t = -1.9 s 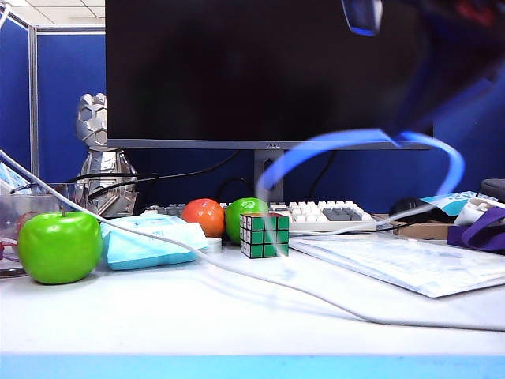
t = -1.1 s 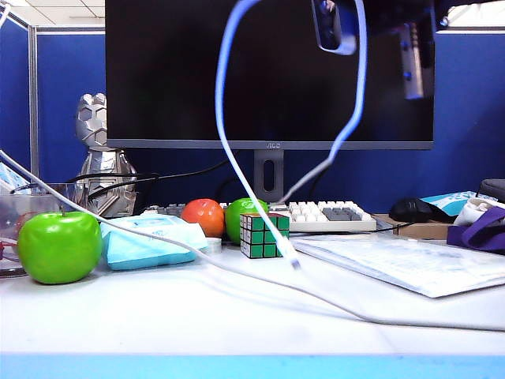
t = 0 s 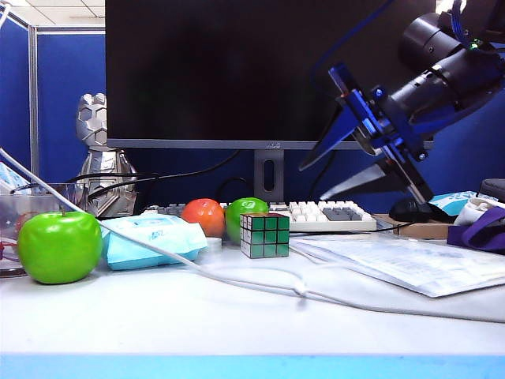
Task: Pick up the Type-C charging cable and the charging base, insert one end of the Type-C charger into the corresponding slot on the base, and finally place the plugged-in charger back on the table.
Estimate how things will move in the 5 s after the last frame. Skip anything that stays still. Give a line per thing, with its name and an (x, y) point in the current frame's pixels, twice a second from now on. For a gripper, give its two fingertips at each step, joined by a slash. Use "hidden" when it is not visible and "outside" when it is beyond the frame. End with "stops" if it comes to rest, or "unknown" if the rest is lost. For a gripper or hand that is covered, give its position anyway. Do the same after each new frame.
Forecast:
white Type-C charging cable: (268, 273) (265, 279) (264, 280) (264, 280) (261, 281) (246, 271) (268, 238) (303, 249) (284, 231) (266, 211) (253, 118)
robot's right gripper: (304, 171)/(326, 200) (290, 200)/(324, 233) (299, 243)/(335, 261) (299, 275)/(332, 292) (294, 281)/(325, 297) (292, 263)/(297, 265) (332, 201)/(337, 202) (378, 227)/(381, 227) (413, 248)/(416, 247) (310, 171)/(313, 174) (260, 11)/(263, 14)

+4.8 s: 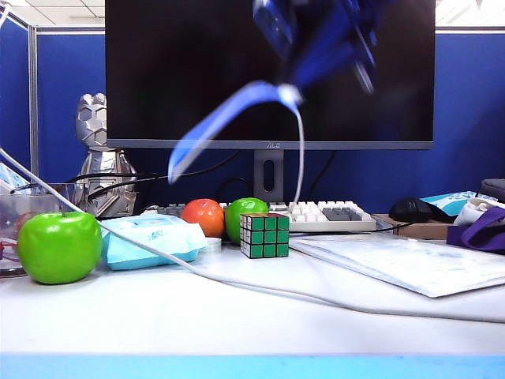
white Type-C charging cable: (249, 133) (260, 97) (256, 76) (244, 65) (248, 62) (265, 67) (215, 64) (291, 67) (196, 64) (268, 67) (248, 67)
robot's right gripper: (280, 86)/(282, 89) outside outside outside stops

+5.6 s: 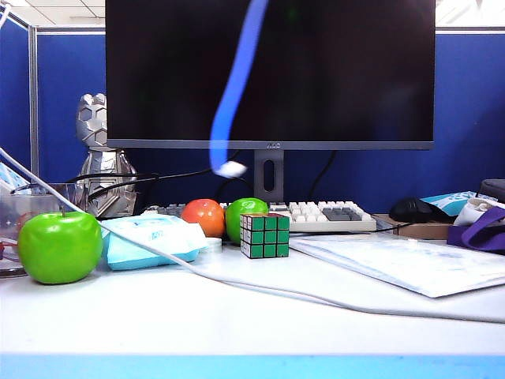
white Type-C charging cable: (241, 67) (245, 69) (225, 68) (253, 73) (296, 75) (221, 86) (270, 109) (337, 190) (350, 244) (340, 258) (350, 267)
white charging base with prongs: hidden hidden hidden hidden hidden hidden hidden (256, 22) (236, 121) (234, 205) (271, 227)
robot's left gripper: outside outside outside outside outside outside outside outside (227, 156)/(254, 150) (204, 221)/(229, 227) (262, 233)/(286, 236)

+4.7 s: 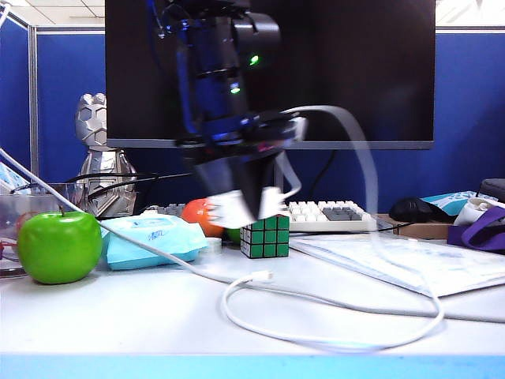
white Type-C charging cable: (343, 259) (355, 274) (359, 290) (359, 286) stops
white charging base with prongs: (245, 207) (286, 242) (304, 266) stops
robot's left gripper: (234, 214)/(257, 218) (281, 257)/(307, 260) (283, 271)/(332, 278) (286, 150)/(312, 145) outside outside outside outside outside (43, 45)/(44, 41) outside

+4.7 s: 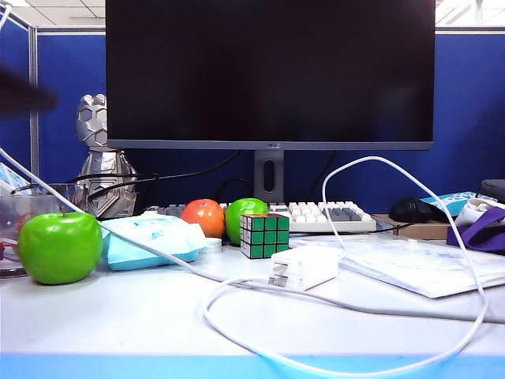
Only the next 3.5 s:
robot's left gripper: (37, 98)/(39, 95) outside outside outside stops

